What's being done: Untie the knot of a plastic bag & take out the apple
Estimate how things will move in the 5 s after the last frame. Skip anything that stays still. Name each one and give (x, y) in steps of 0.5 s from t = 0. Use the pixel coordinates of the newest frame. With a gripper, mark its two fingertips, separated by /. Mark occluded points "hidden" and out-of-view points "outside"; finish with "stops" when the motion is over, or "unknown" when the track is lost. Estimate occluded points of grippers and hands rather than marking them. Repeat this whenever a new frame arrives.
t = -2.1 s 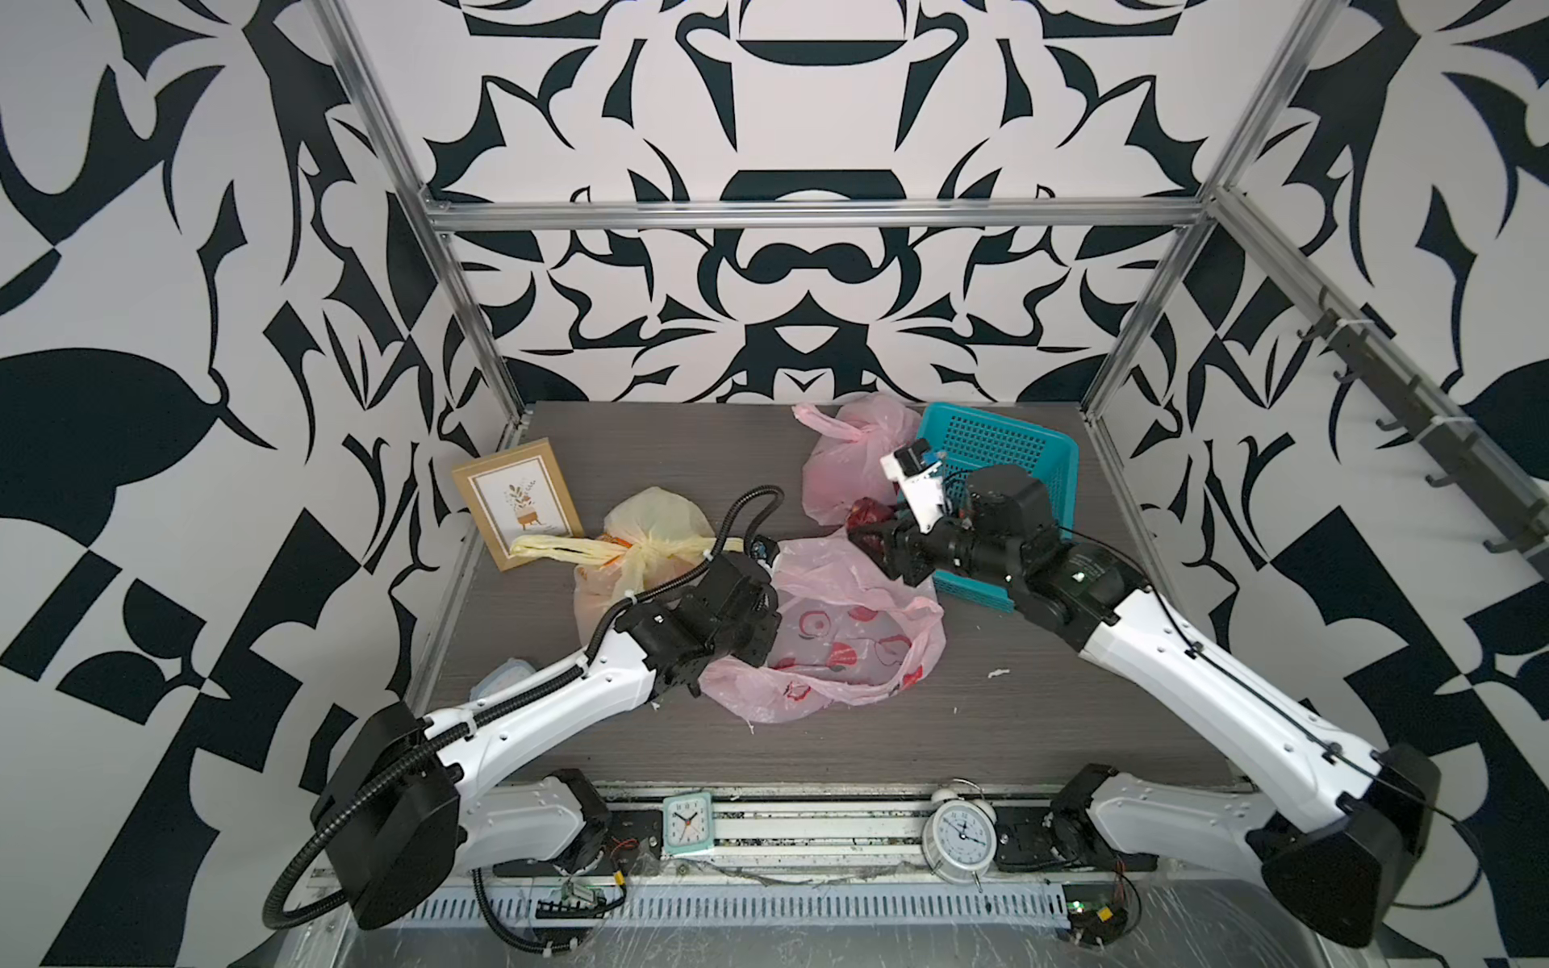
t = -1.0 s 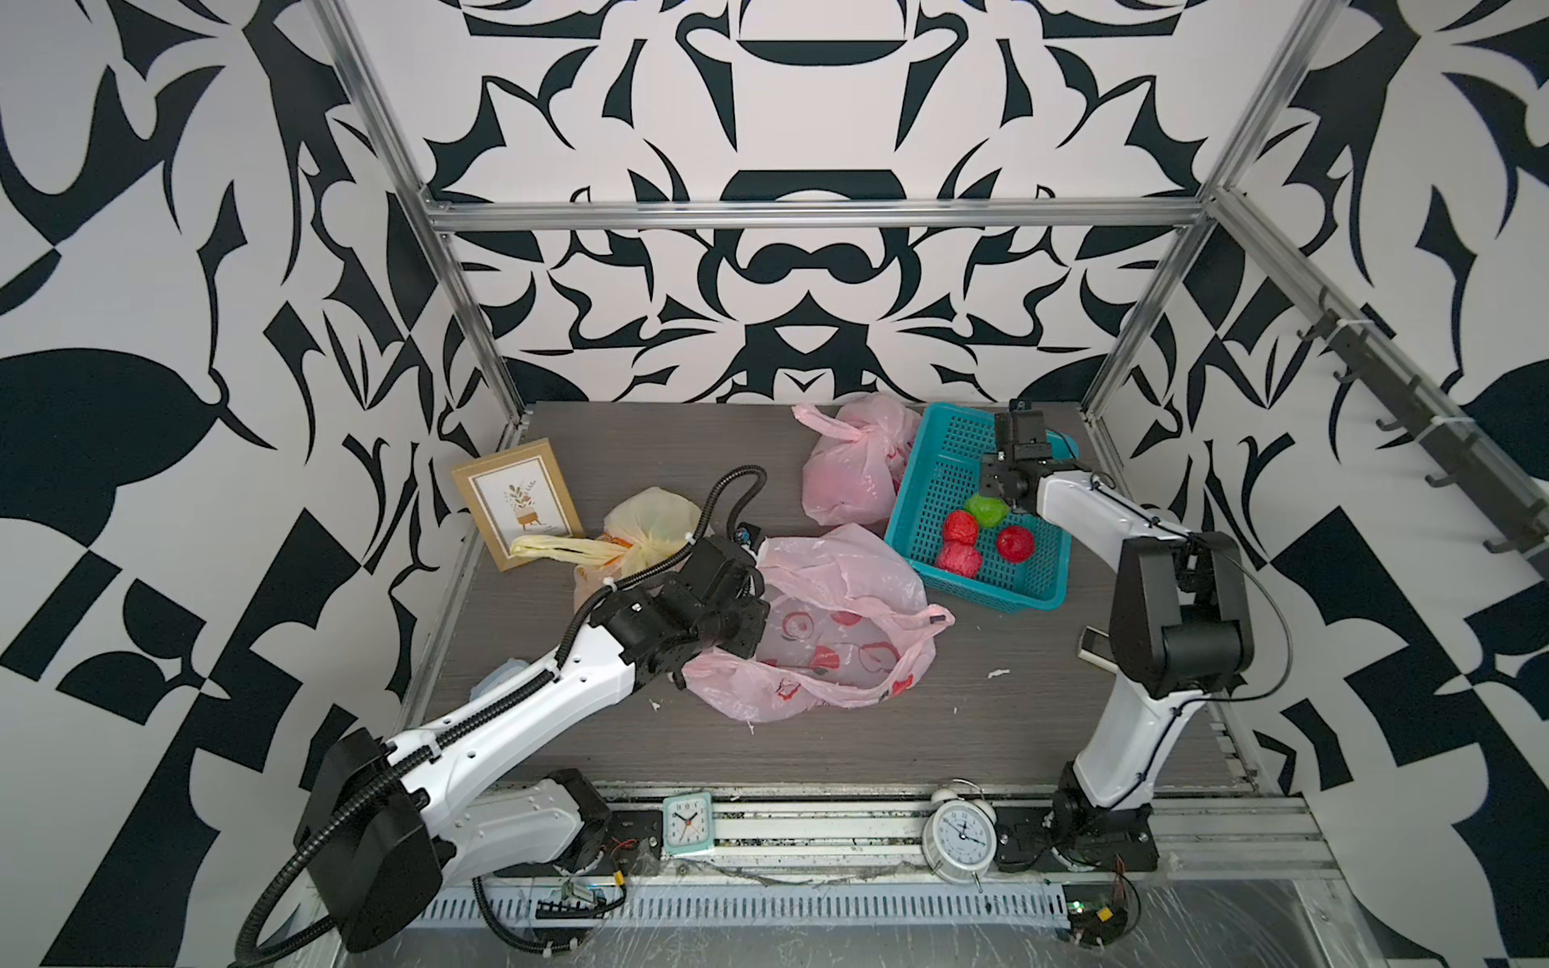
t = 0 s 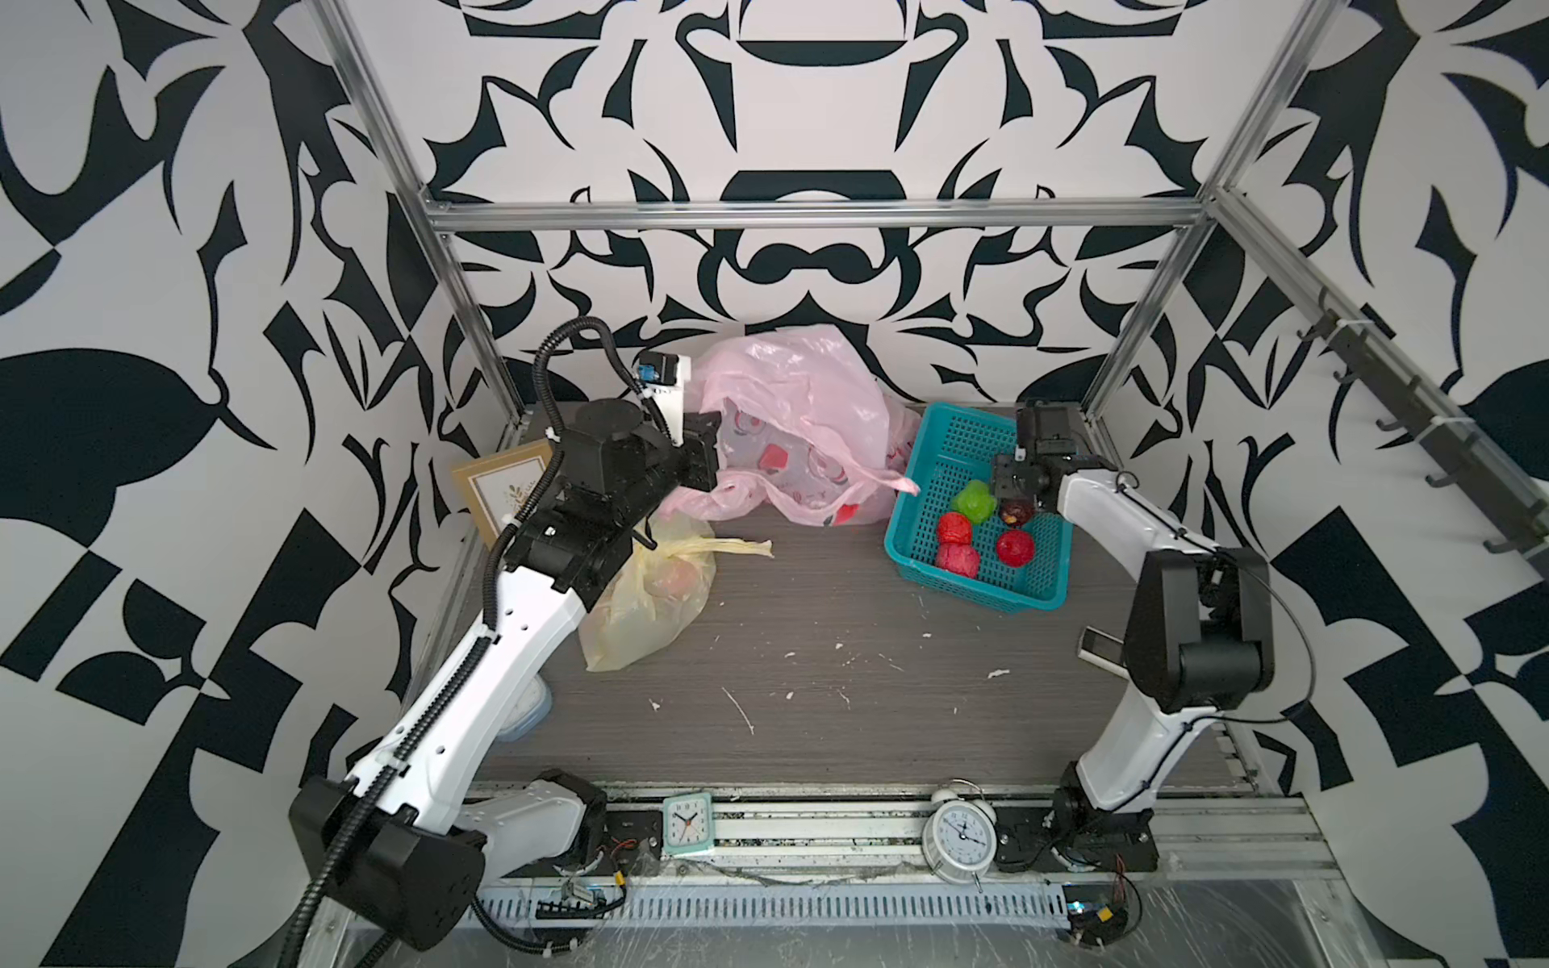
pink printed plastic bag: (789, 428) (747, 394) (714, 401) (684, 418) (668, 419) (660, 417) stops
pink plastic bag with fruit: (854, 460) (854, 460) (852, 461) (850, 462) (843, 465) (806, 537) (785, 596) (787, 617) (788, 633) (786, 625) (783, 617)
teal plastic basket: (980, 503) (980, 503) (980, 503) (980, 503) (980, 503) (955, 528) (938, 547) (936, 551) (934, 555) stops
dark maroon fruit: (1014, 511) hidden hidden hidden hidden (932, 513) (929, 515) (925, 519) (921, 523) stops
green fruit: (975, 501) (973, 503) hidden hidden hidden (910, 535) (910, 541) (910, 551) (910, 560) (908, 567) (906, 574)
small crimson apple: (1014, 547) (1014, 547) (1013, 547) (1012, 547) (1010, 547) (986, 551) (969, 556) (967, 559) stops
round bright red fruit: (954, 528) (954, 528) (954, 528) (954, 528) (954, 529) hidden hidden hidden hidden hidden (932, 615)
large red fruit: (956, 559) (956, 559) (956, 559) (956, 559) (956, 561) hidden hidden hidden hidden hidden (978, 629)
left gripper: (721, 465)/(716, 482) (701, 436)/(698, 453) (687, 437)/(685, 454) (675, 444)/(673, 461) (663, 423)/(662, 454) (702, 467)/(698, 504) (752, 522)/(744, 556) (787, 552)/(779, 583) (811, 570)/(802, 598) (787, 540)/(781, 561) (763, 511)/(760, 525)
right gripper: (1002, 501)/(1026, 513) (901, 471)/(911, 491) (869, 460)/(875, 481) (855, 454)/(858, 473) (845, 461)/(848, 478) (823, 536)/(830, 557) (813, 598)/(824, 621) (816, 622)/(829, 643) (819, 644)/(833, 663) (821, 660)/(835, 677) (824, 675)/(837, 690)

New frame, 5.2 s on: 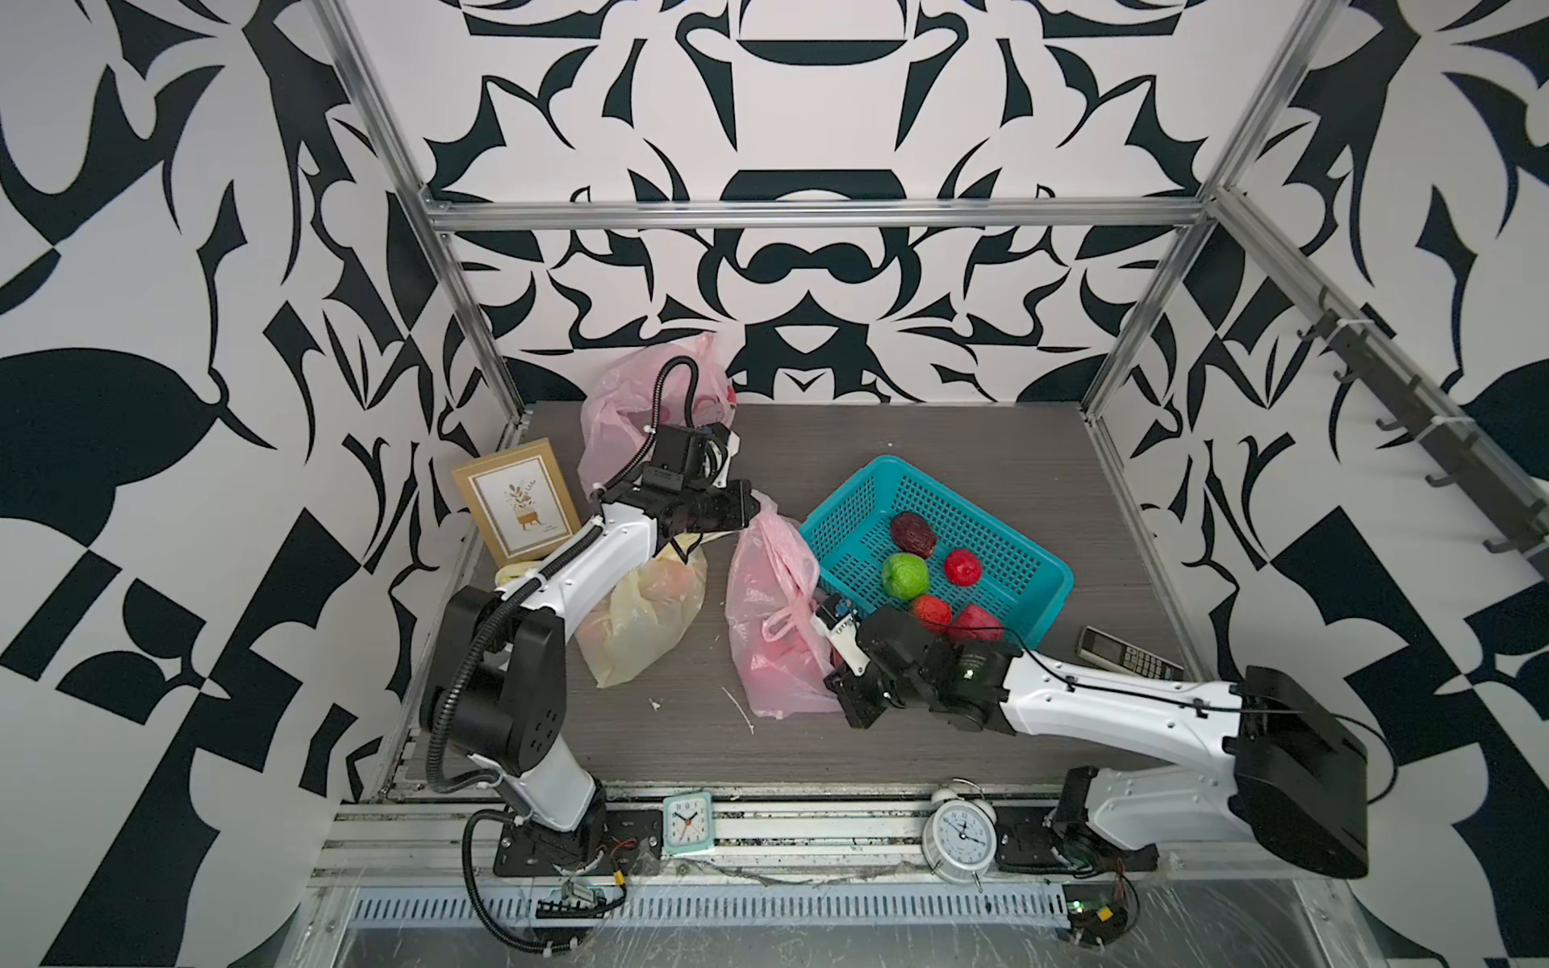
pink plastic bag with fruit: (782, 615) (777, 612) (765, 612) (765, 609) (765, 608) (766, 596) (766, 584) (767, 572) (763, 578) (765, 576) (753, 583)
left gripper: (755, 501)/(753, 513) (750, 487)/(744, 503) (760, 482)/(748, 508) (760, 536)/(751, 555) (760, 560)/(753, 577) (746, 564)/(741, 580) (732, 566)/(728, 581) (717, 569)/(715, 583) (720, 568)/(716, 583) (721, 562)/(716, 579) (712, 541)/(710, 554)
right gripper: (825, 680)/(837, 695) (829, 657)/(845, 678) (821, 588)/(845, 624) (800, 577)/(813, 603) (783, 562)/(791, 584) (795, 526)/(804, 548) (810, 488)/(820, 510) (824, 450)/(836, 472) (758, 529)/(784, 554) (751, 548)/(771, 566) (759, 653)/(785, 668)

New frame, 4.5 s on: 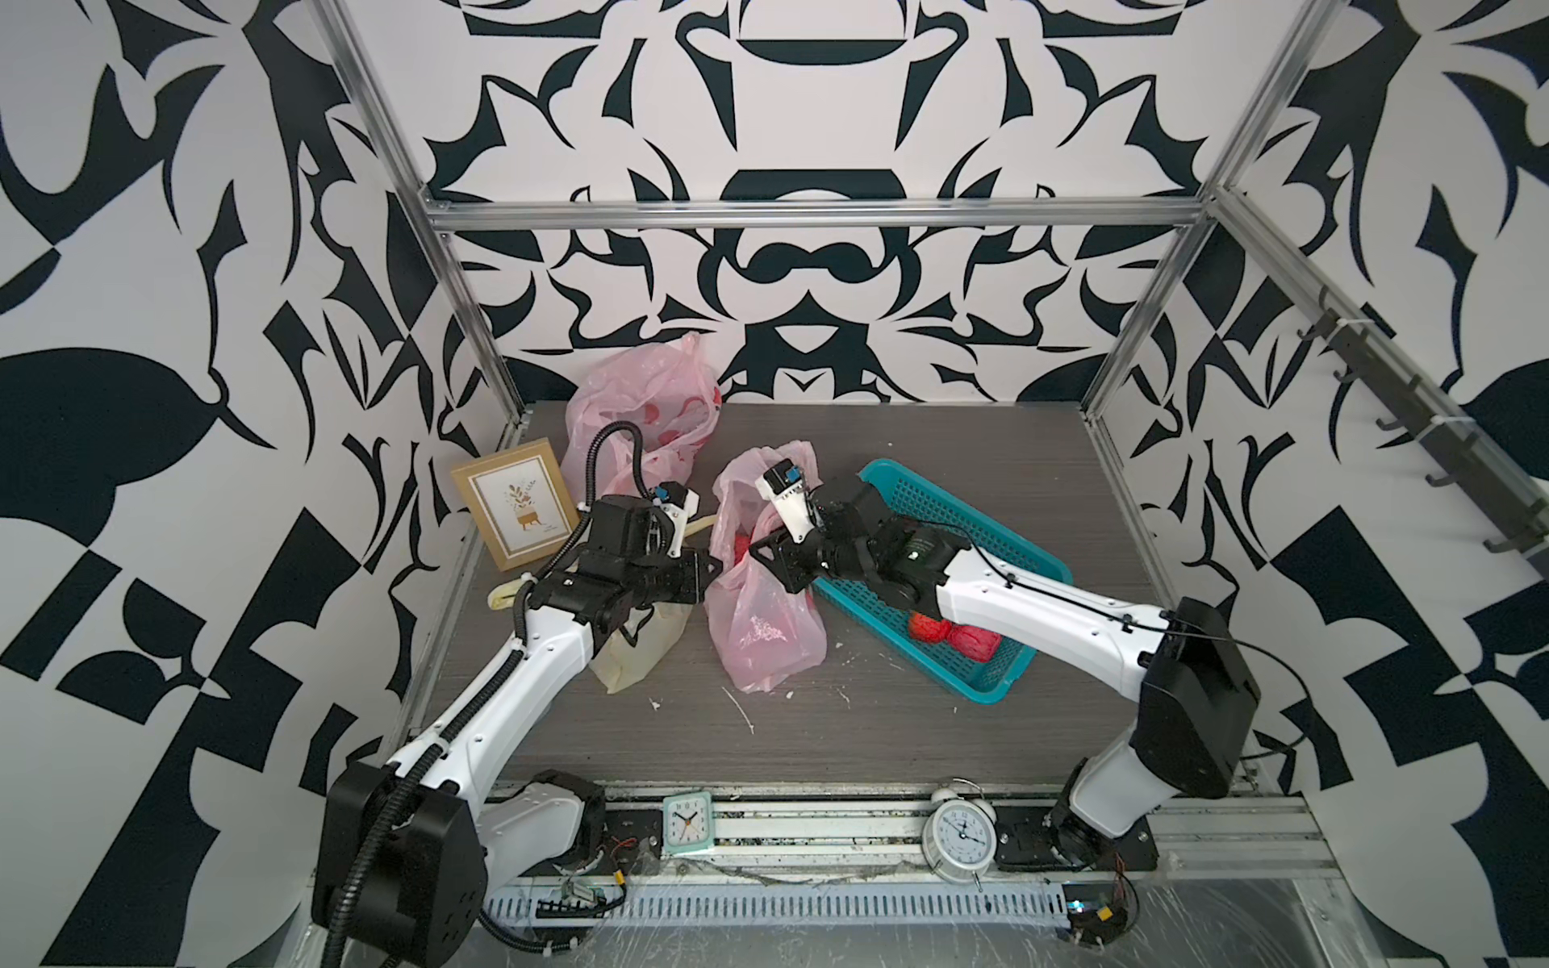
left gripper: (721, 561)/(716, 578) (712, 540)/(709, 552) (709, 537)/(707, 549) (712, 539)/(708, 551) (714, 541)/(710, 552) (713, 544)/(711, 554) (704, 550)/(702, 561) (685, 559)/(682, 571) (687, 552)/(683, 573) (721, 504)/(714, 530) (739, 474)/(732, 492)
right gripper: (750, 549)/(770, 566) (760, 661)/(787, 675) (799, 699)/(828, 716) (806, 622)/(826, 642) (804, 572)/(818, 594) (799, 561)/(808, 582) (820, 523)/(825, 543) (857, 445)/(862, 467) (860, 448)/(869, 473) (820, 480)/(843, 509) (766, 538)/(793, 565)

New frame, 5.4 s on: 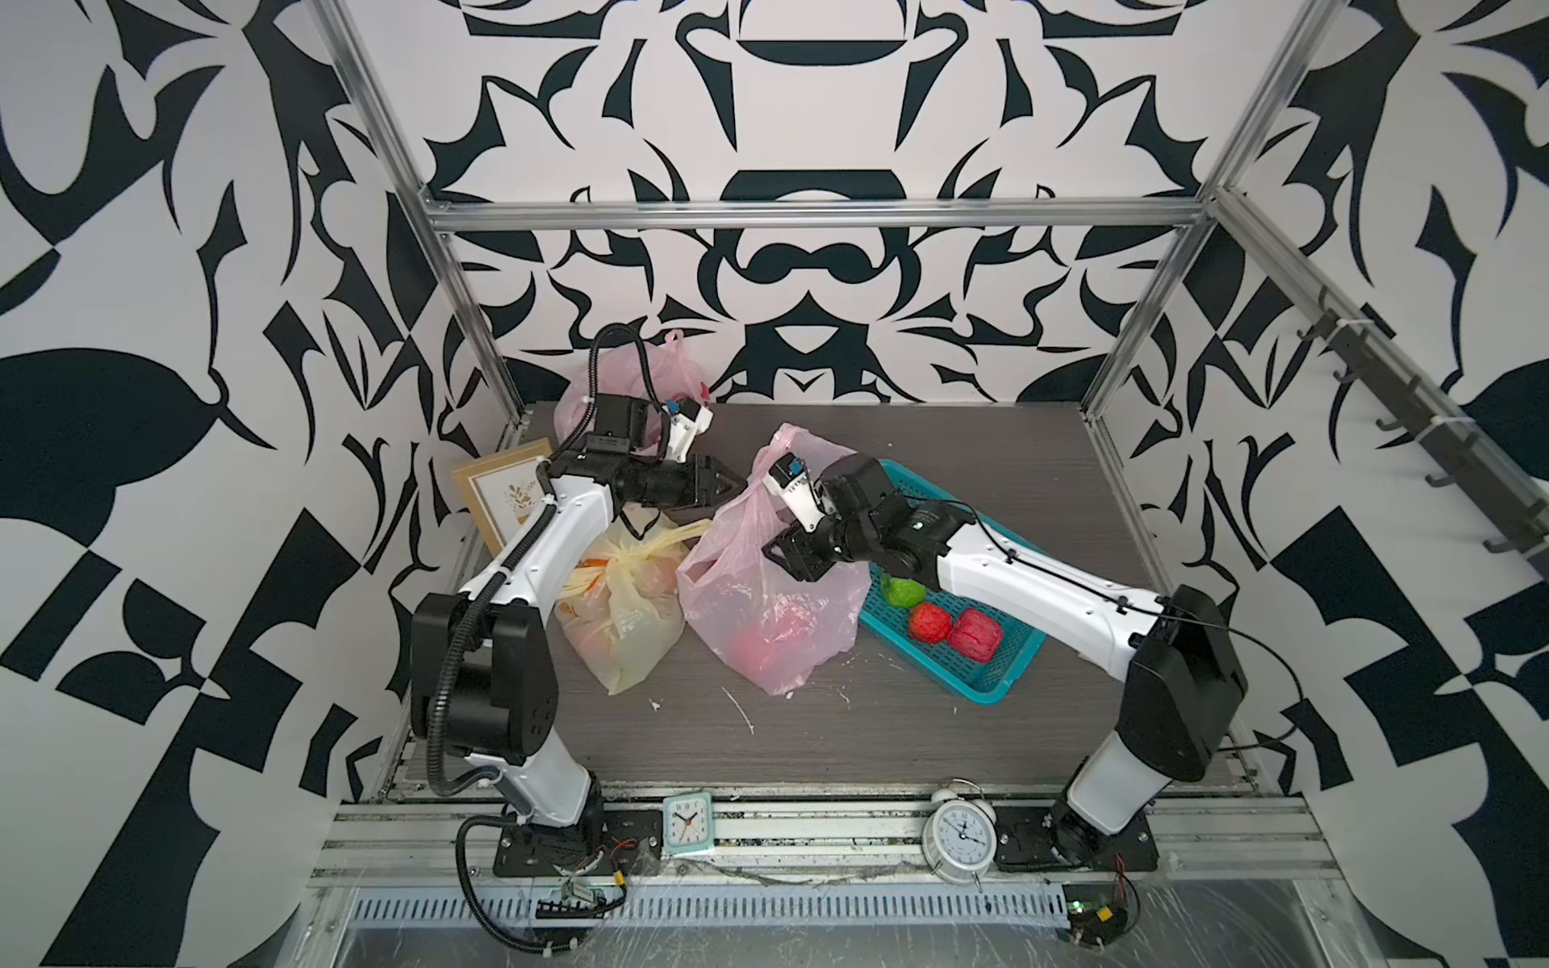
pink plastic bag with fruit: (772, 566) (772, 576) (772, 575) (772, 581) (772, 592) stops
red apple: hidden hidden (733, 578) (757, 567) (772, 560) (771, 562) (771, 563) (770, 564) (762, 567) (754, 570) hidden
left gripper: (746, 482)/(738, 494) (759, 493)/(751, 505) (751, 498)/(745, 512) (714, 477)/(711, 500) (708, 482)/(699, 513) (708, 494)/(698, 522) (694, 495)/(688, 518) (680, 496)/(678, 513) (693, 498)/(686, 520) (706, 500)/(694, 527) (743, 529)/(732, 555)
right gripper: (762, 549)/(787, 571) (770, 550)/(794, 574) (767, 587)/(794, 611) (781, 656)/(807, 678) (789, 693)/(811, 712) (781, 700)/(801, 719) (772, 704)/(789, 724) (762, 709)/(777, 728) (753, 667)/(776, 692) (744, 624)/(775, 656) (758, 606)/(784, 637)

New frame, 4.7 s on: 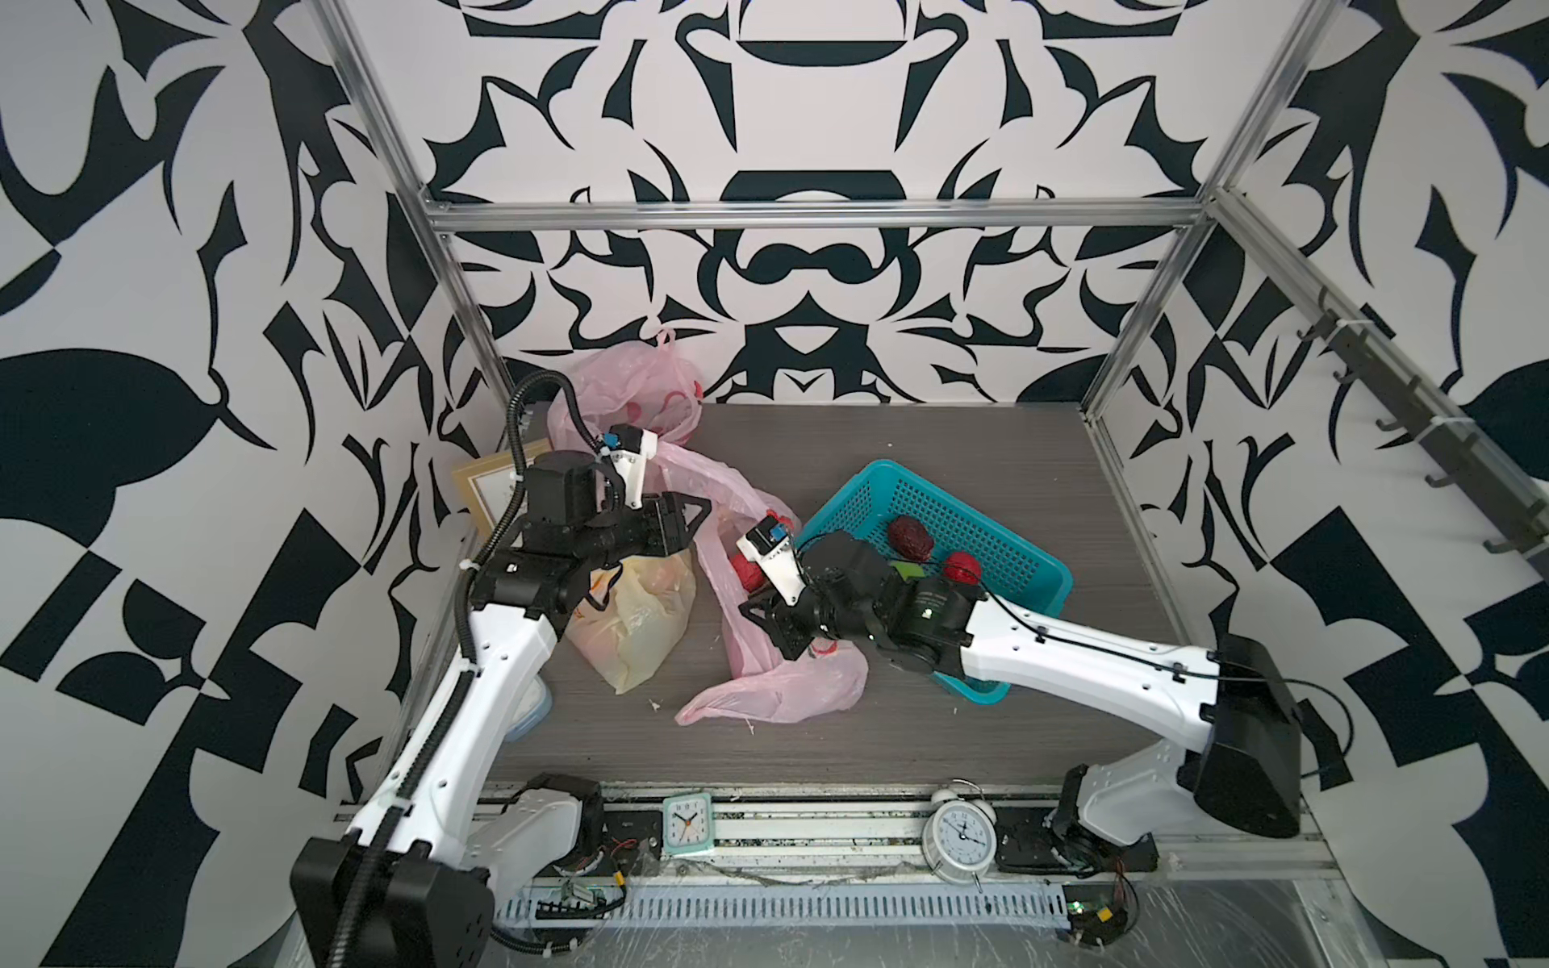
pink plastic bag with fruit: (770, 600) (775, 604) (779, 604) (783, 602) (787, 601) (795, 592) (806, 578) (802, 574) (797, 570) (794, 579) (791, 593)
dark maroon fruit: (908, 537) (908, 537) (910, 536) (915, 535) (920, 533) hidden hidden hidden (941, 528) stops
red apple: (750, 571) hidden hidden hidden (750, 574) (764, 559) (787, 535) (785, 535) (784, 535) (777, 549) (767, 566)
left gripper: (712, 501)/(697, 530) (763, 548)/(756, 571) (776, 577)/(772, 599) (762, 596)/(759, 616) (749, 615)/(746, 634) (749, 612)/(746, 631) (758, 595)/(755, 615) (767, 581)/(764, 600) (777, 567)/(773, 586) (773, 555)/(766, 575) (765, 545)/(755, 564)
right gripper: (741, 607)/(774, 641) (770, 606)/(790, 634) (789, 600)/(804, 627) (801, 592)/(816, 619) (813, 584)/(828, 611) (814, 571)/(832, 597) (808, 554)/(830, 578) (799, 585)/(827, 609) (789, 616)/(823, 640) (808, 657)/(837, 679) (835, 702)/(854, 721)

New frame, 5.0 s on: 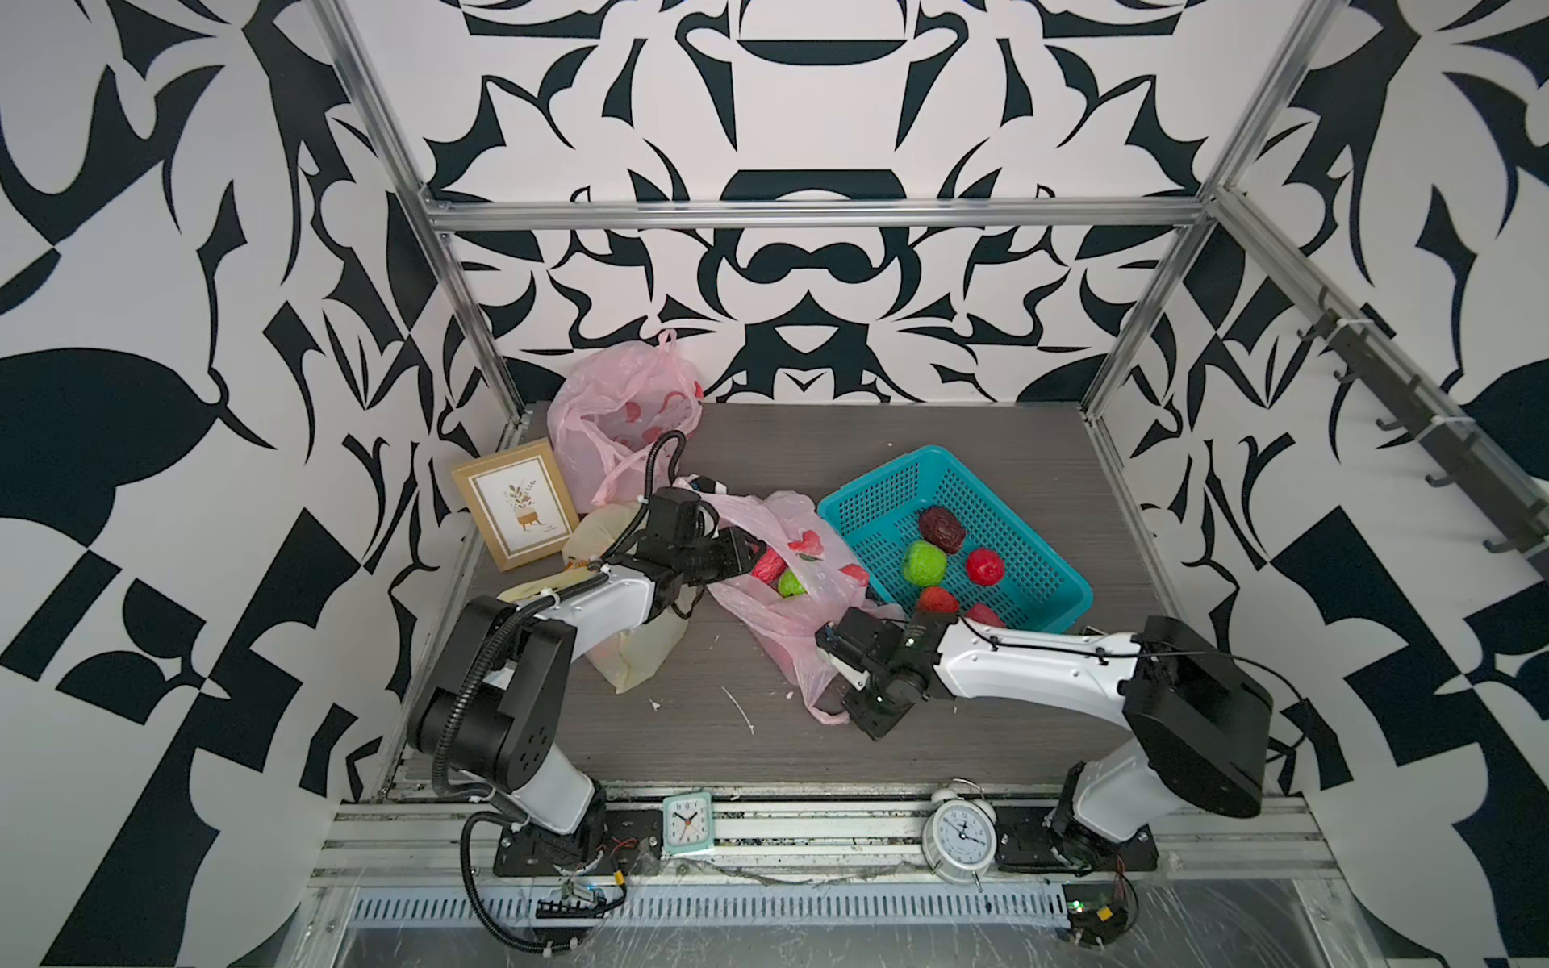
green apple: (789, 581) hidden hidden hidden hidden hidden (823, 615) (797, 595) (772, 576) (772, 578) hidden
red apple: (767, 566) (782, 550) (795, 538) (801, 542) (807, 547) (804, 555) (787, 568) (765, 564) (746, 556) stops
left gripper: (765, 544)/(755, 564) (766, 550)/(759, 571) (767, 555)/(762, 576) (767, 556)/(762, 578) (767, 558)/(762, 580) (768, 558)/(762, 580) (771, 557)/(760, 579) (771, 578)/(759, 600) (769, 598)/(757, 620) (764, 590)/(754, 614) (758, 586)/(750, 610)
right gripper: (835, 702)/(854, 721) (799, 661)/(817, 686) (770, 629)/(787, 658) (771, 629)/(788, 658) (772, 629)/(789, 658) (787, 629)/(805, 659) (825, 627)/(844, 660) (807, 594)/(825, 626) (780, 565)/(798, 593) (772, 578)/(791, 605) (758, 577)/(775, 603)

